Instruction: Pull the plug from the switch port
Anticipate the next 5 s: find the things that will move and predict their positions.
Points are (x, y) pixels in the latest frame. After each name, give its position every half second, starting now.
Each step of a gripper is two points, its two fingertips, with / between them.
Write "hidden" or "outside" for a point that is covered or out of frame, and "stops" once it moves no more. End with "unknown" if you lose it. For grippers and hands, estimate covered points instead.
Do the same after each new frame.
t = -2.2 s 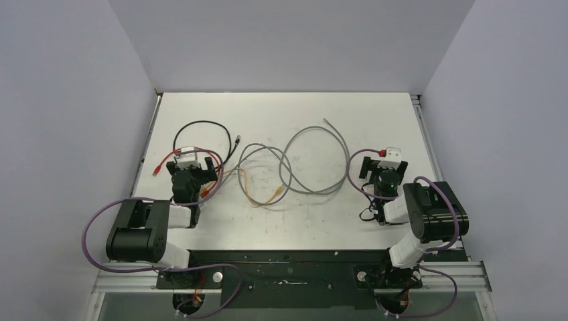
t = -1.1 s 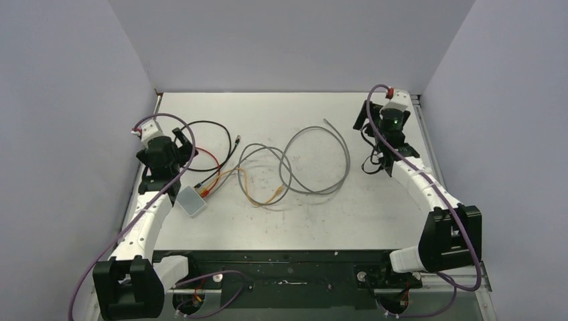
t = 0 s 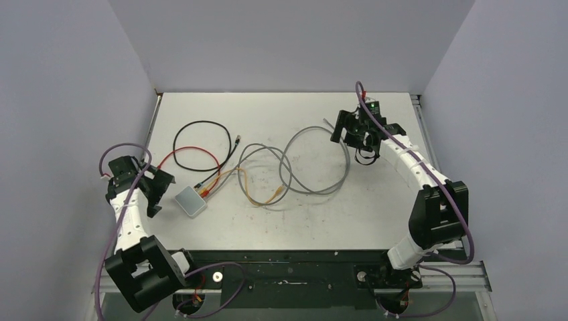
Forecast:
small grey network switch: (191, 201) (191, 201) (193, 199) (194, 198) (194, 198) (195, 197) (211, 192) (247, 182) (278, 176) (282, 176) (282, 176)
black network cable: (206, 151) (206, 151) (208, 149) (209, 147) (209, 147) (210, 147) (221, 143) (257, 136) (291, 131) (296, 131) (296, 131)
red network cable: (194, 164) (194, 164) (196, 162) (198, 160) (198, 160) (200, 160) (214, 156) (252, 148) (286, 142) (291, 143) (291, 143)
yellow network cable: (244, 187) (244, 187) (246, 187) (247, 186) (247, 186) (247, 186) (258, 184) (288, 181) (319, 181) (327, 182) (327, 182)
long grey network cable: (292, 167) (292, 167) (292, 167) (293, 167) (293, 167) (293, 167) (298, 168) (319, 169) (343, 170) (353, 168) (353, 168)
robot's left gripper: (160, 207)/(173, 182) (176, 215)/(191, 193) (181, 209)/(197, 189) (184, 204)/(200, 184) (186, 204)/(200, 186) (187, 202)/(200, 188) (199, 196)/(212, 187) (238, 182)/(251, 177) (273, 180)/(288, 181) (266, 175)/(291, 176) (269, 172)/(293, 165)
robot's right gripper: (332, 139)/(355, 145) (330, 143)/(353, 148) (334, 141)/(357, 147) (333, 141)/(355, 147) (332, 141)/(354, 148) (332, 141)/(353, 148) (330, 140)/(352, 147) (329, 140)/(351, 146) (330, 136)/(351, 143) (334, 121)/(357, 128) (349, 126)/(372, 135)

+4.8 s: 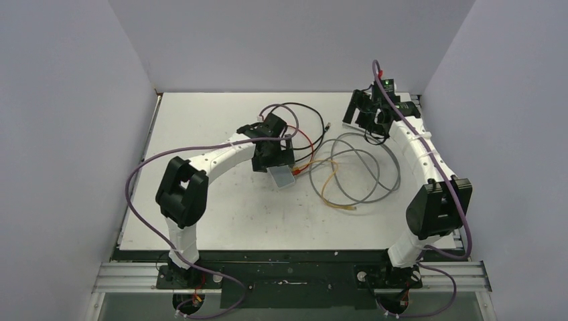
small grey network switch: (282, 176) (282, 176) (281, 177) (273, 180) (263, 188) (263, 192) stops
black network cable: (296, 131) (296, 131) (296, 132) (297, 137) (299, 146) stops
red network cable: (291, 143) (291, 143) (291, 144) (288, 149) (283, 158) stops
yellow network cable: (327, 182) (327, 182) (327, 182) (324, 187) (319, 198) stops
robot's left gripper: (266, 171)/(291, 166) (268, 180)/(291, 172) (269, 179)/(291, 172) (262, 181)/(281, 177) (250, 187)/(270, 189) (247, 180)/(272, 183) (229, 183)/(253, 174) (231, 201)/(246, 184) (240, 201)/(253, 185) (245, 195)/(256, 179) (252, 192)/(261, 179)
robot's right gripper: (345, 121)/(369, 130) (344, 130)/(367, 139) (342, 128)/(364, 137) (333, 132)/(355, 140) (320, 137)/(342, 142) (320, 128)/(343, 133) (314, 116)/(337, 118) (271, 153)/(291, 149) (262, 167)/(280, 163) (261, 176)/(279, 174) (263, 182)/(279, 181)

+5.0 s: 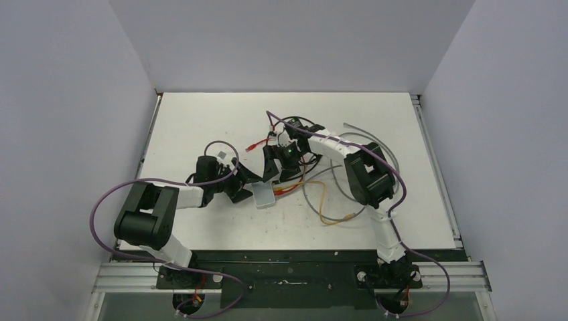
small grey network switch: (264, 193) (264, 193) (263, 193) (261, 194) (263, 192) (262, 175) (256, 159) (256, 157) (258, 152) (253, 144) (239, 137)
black network cable: (299, 148) (299, 148) (298, 149) (298, 149) (299, 148) (300, 147) (302, 148) (302, 148) (303, 146) (294, 140) (273, 134)
red network cable: (283, 160) (283, 160) (283, 162) (282, 163) (283, 161) (289, 155) (291, 150) (290, 148) (289, 146) (279, 143) (262, 137)
yellow network cable: (319, 200) (319, 200) (319, 201) (319, 202) (320, 200) (321, 193) (315, 186) (315, 185) (315, 184) (305, 180) (287, 175)
long grey network cable: (347, 176) (347, 176) (347, 177) (346, 178) (347, 178) (348, 175) (344, 175) (344, 175) (344, 174) (338, 172) (328, 169)
robot's left gripper: (252, 192)/(261, 179) (253, 192)/(261, 178) (254, 189)/(261, 176) (250, 190)/(260, 174) (238, 185)/(250, 169) (236, 183)/(244, 166) (246, 169)/(249, 155) (259, 159)/(260, 152) (261, 156)/(261, 154) (257, 149)/(259, 147) (237, 135)/(241, 133)
robot's right gripper: (263, 182)/(279, 181) (264, 181)/(277, 182) (267, 182)/(275, 183) (267, 182)/(271, 183) (271, 179)/(274, 179) (271, 163)/(274, 164) (267, 148)/(270, 149) (267, 146)/(269, 147) (268, 144)/(271, 146) (267, 136)/(279, 140) (279, 115)/(291, 117)

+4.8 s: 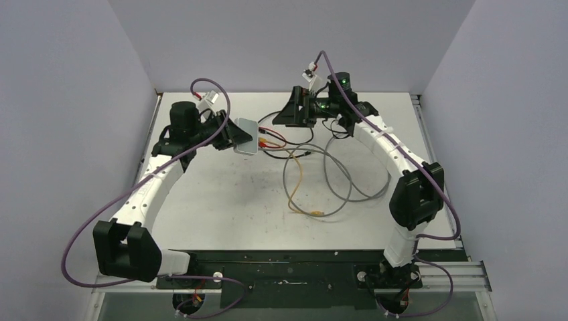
small grey network switch: (246, 137) (230, 137) (236, 135) (243, 137) (245, 139) (251, 143) (256, 147) stops
black network cable: (285, 135) (260, 134) (274, 137) (286, 142) (291, 143) (297, 146) (301, 149) (301, 150) stops
red network cable: (271, 137) (252, 137) (264, 133) (277, 137) (280, 139) (284, 146) (288, 153) stops
yellow network cable: (295, 176) (278, 173) (284, 172) (292, 173) (294, 176) (300, 181) (306, 185) stops
long grey network cable: (333, 170) (322, 167) (326, 169) (330, 173) (331, 175) (335, 179) (339, 184) stops
robot's left gripper: (247, 138)/(251, 137) (228, 136)/(232, 134) (239, 136)/(242, 135) (247, 138)/(248, 137) (248, 140)/(249, 139) (252, 144)/(254, 142) (260, 150)/(260, 147) stops
robot's right gripper: (273, 122)/(285, 124) (280, 120)/(293, 122) (280, 125)/(292, 127) (282, 123)/(293, 125) (297, 113)/(312, 118) (297, 121)/(308, 128) (283, 134)/(291, 141) (273, 137)/(279, 147) (271, 136)/(274, 144) stops

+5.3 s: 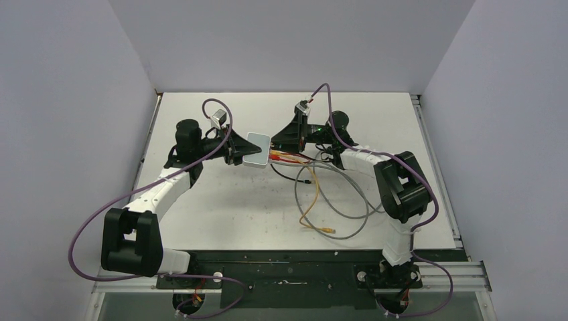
small grey network switch: (257, 149) (257, 149) (256, 149) (256, 150) (256, 151) (253, 150) (248, 147) (249, 151) (254, 161) (260, 173) (264, 179)
black network cable: (303, 154) (303, 155) (303, 155) (303, 155) (303, 156) (305, 156) (307, 156) (308, 153) (313, 144) (323, 135) (333, 129)
red network cable: (289, 155) (289, 155) (289, 156) (289, 156) (289, 158) (286, 157) (282, 155) (282, 156) (283, 161) (286, 168) (291, 173)
yellow network cable: (307, 189) (307, 189) (307, 189) (307, 189) (307, 190) (305, 190) (301, 188) (301, 191) (304, 205) (308, 219) (311, 226)
long grey network cable: (340, 185) (340, 185) (340, 185) (340, 186) (340, 187) (338, 186) (335, 184) (336, 185) (338, 191) (341, 197) (344, 201)
robot's left gripper: (260, 152)/(261, 149) (260, 152)/(261, 149) (260, 153)/(261, 149) (260, 154)/(261, 150) (259, 154)/(260, 151) (257, 155)/(258, 152) (252, 148)/(253, 144) (252, 154)/(253, 151) (257, 164)/(258, 161) (262, 178)/(265, 175) (267, 186)/(270, 184)
robot's right gripper: (271, 141)/(271, 147) (271, 142)/(271, 146) (271, 145)/(271, 147) (270, 146)/(271, 148) (270, 147)/(271, 148) (272, 149)/(274, 151) (276, 150)/(278, 152) (279, 139)/(280, 141) (284, 106)/(286, 107) (288, 72)/(290, 73) (298, 52)/(299, 53)

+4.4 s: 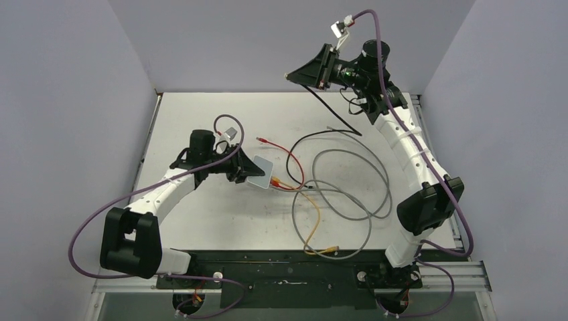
small grey network switch: (259, 172) (263, 178) (267, 185) (269, 191) (266, 197) (266, 198) (267, 197) (269, 195) (272, 191) (273, 187) (273, 186)
black network cable: (321, 136) (331, 130) (342, 124) (359, 109) (384, 86) (390, 96) (374, 115) (368, 116) (364, 121) stops
red network cable: (286, 168) (291, 172) (295, 177) (298, 184) (296, 192) (296, 192) (296, 192) (296, 191) (298, 188) stops
yellow network cable: (308, 218) (311, 225) (313, 231) (314, 237) (312, 241) (312, 241) (313, 241) (314, 239) (316, 236) (316, 233) (315, 231)
long grey network cable: (341, 197) (343, 201) (346, 204) (347, 208) stops
robot's left gripper: (262, 176)/(264, 173) (267, 185)/(270, 183) (270, 191)/(273, 189) (271, 191)/(274, 190) (268, 201)/(270, 200) (268, 201)/(271, 201) (269, 200)/(271, 200) (270, 199)/(272, 198) (274, 194)/(277, 193) (276, 190)/(278, 190) (276, 189)/(279, 188)
robot's right gripper: (288, 77)/(289, 78) (296, 55)/(297, 56) (313, 26)/(314, 27) (345, 3)/(346, 4) outside (364, 19)/(366, 20) (333, 60)/(336, 62) (315, 81)/(318, 82) (308, 99)/(311, 100) (304, 102)/(319, 106) (307, 110)/(324, 114)

